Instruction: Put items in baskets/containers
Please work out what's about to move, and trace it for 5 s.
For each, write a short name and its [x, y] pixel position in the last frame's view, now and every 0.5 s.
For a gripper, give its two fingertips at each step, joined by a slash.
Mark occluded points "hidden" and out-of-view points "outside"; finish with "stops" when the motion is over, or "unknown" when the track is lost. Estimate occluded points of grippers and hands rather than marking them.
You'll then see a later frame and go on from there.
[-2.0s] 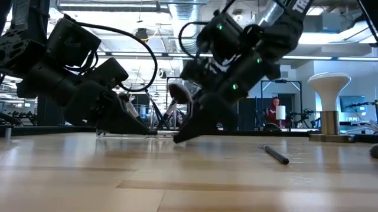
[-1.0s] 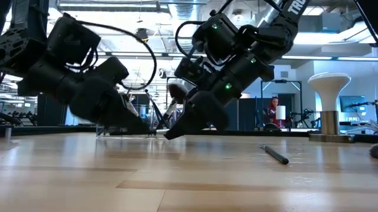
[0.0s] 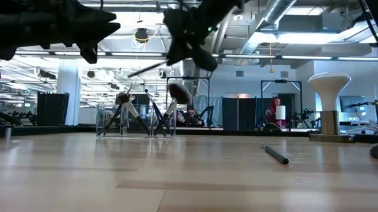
small eyeshadow brush: [152, 67] [152, 76] [150, 75] [149, 75] [149, 76] [155, 81] [150, 81] [147, 104] [144, 113] stops
robot's right gripper: [167, 65]/[167, 65] [166, 69]/[166, 68] [166, 66]/[165, 66] [166, 69]/[166, 68] [163, 70]/[162, 69] [169, 74]/[168, 73] [166, 71]/[165, 71] [166, 83]/[164, 81] [162, 86]/[160, 83] [165, 64]/[164, 60] [199, 28]/[198, 27]

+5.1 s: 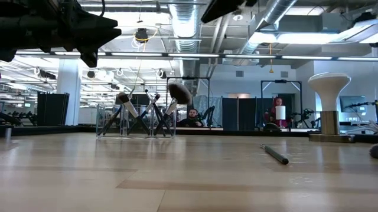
thin black liner brush: [274, 154] [274, 154] [274, 154] [274, 154] [274, 154] [274, 154] [274, 154] [280, 153] [294, 146] [226, 116] [182, 68]
robot's left gripper: [120, 30]/[117, 24] [123, 33]/[121, 27] [126, 36]/[124, 31] [126, 37]/[124, 31] [126, 38]/[124, 32] [126, 38]/[124, 33] [126, 39]/[124, 34] [126, 42]/[124, 37] stops
robot's right gripper: [203, 22]/[201, 22] [221, 47]/[220, 48] [243, 77]/[241, 80] [250, 96]/[250, 100] [259, 133]/[262, 138] [253, 143]/[260, 151] [267, 136]/[276, 141] [254, 152]/[262, 155] [239, 146]/[240, 146] [188, 97]/[188, 97] [169, 32]/[169, 32]

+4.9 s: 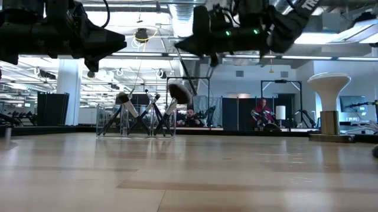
thin black liner brush: [185, 70] [167, 61] [139, 69] [120, 80] [113, 85] [110, 86] [110, 86] [109, 113] stops
robot's left gripper: [126, 43]/[124, 38] [125, 39]/[123, 35] [120, 23]/[119, 23] [118, 21]/[118, 21] [113, 16]/[113, 15] stops
robot's right gripper: [174, 46]/[174, 46] [162, 14]/[162, 14] [133, 41]/[133, 41] [107, 54]/[107, 54] [106, 41]/[106, 41] [100, 59]/[100, 59] [99, 59]/[100, 59] [96, 60]/[102, 62] [105, 41]/[111, 45] [162, 22]/[165, 22] [233, 7]/[229, 12]

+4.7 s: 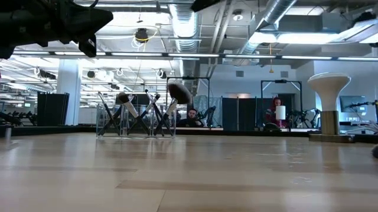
round fluffy makeup brush: [376, 152] [376, 152] [376, 152] [376, 152] [376, 152] [330, 132] [273, 108] [216, 83] [172, 62] [145, 77] [152, 82]
robot's left gripper: [112, 15]/[112, 14] [111, 14]/[111, 14] [113, 16]/[113, 15] [113, 17]/[113, 16] [113, 17]/[113, 16] [114, 17]/[113, 16] [116, 14]/[116, 13] [134, 30]/[133, 27] [142, 63]/[142, 56] [144, 66]/[144, 59] [140, 77]/[139, 71]
robot's right gripper: [189, 11]/[190, 12] [266, 21]/[260, 28] [293, 28]/[282, 35] [306, 43]/[281, 55] outside/[341, 103] [377, 181]/[347, 172] [302, 142]/[294, 139] [210, 87]/[207, 83] [171, 64]/[170, 61] [139, 78]/[139, 75] [150, 84]/[149, 81]

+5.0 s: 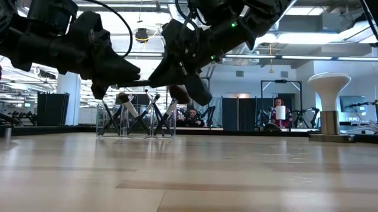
round fluffy makeup brush: [152, 82] [150, 77] [149, 77] [148, 77] [148, 69] [150, 41] [150, 26] [150, 25] [149, 25] [161, 45] [167, 77]
robot's left gripper: [140, 77]/[139, 71] [138, 84]/[138, 79] [138, 83]/[139, 78] [138, 82]/[138, 80] [139, 80]/[139, 78] [144, 54]/[144, 52] [143, 33]/[143, 31] [143, 30]/[142, 28] [143, 34]/[143, 31] stops
robot's right gripper: [150, 84]/[149, 81] [148, 80]/[147, 77] [146, 79]/[145, 76] [146, 79]/[144, 74] [172, 45]/[171, 41] [186, 33]/[184, 34] [152, 29]/[151, 32] [151, 9]/[149, 14] [149, 15]/[149, 16] [162, 33]/[163, 34] [162, 76]/[163, 76]

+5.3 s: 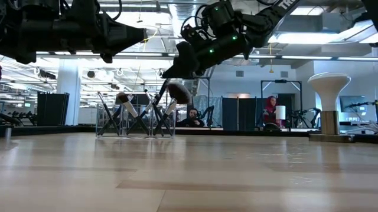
round fluffy makeup brush: [165, 85] [163, 83] [161, 80] [164, 89] [162, 104] [162, 112] stops
robot's left gripper: [143, 36]/[143, 33] [143, 36]/[143, 33] [143, 36]/[143, 33] [143, 36]/[143, 33] [143, 35]/[143, 31] [143, 35]/[143, 31] [143, 34]/[143, 30] outside [101, 12]/[99, 7] [101, 17]/[100, 13] [102, 32]/[101, 28]
robot's right gripper: [162, 76]/[163, 76] [166, 90]/[167, 91] [155, 70]/[156, 70] [164, 82]/[164, 82] [158, 94]/[160, 94] [161, 70]/[164, 68] outside/[203, 1] outside outside outside/[294, 2] [314, 15]/[308, 20]

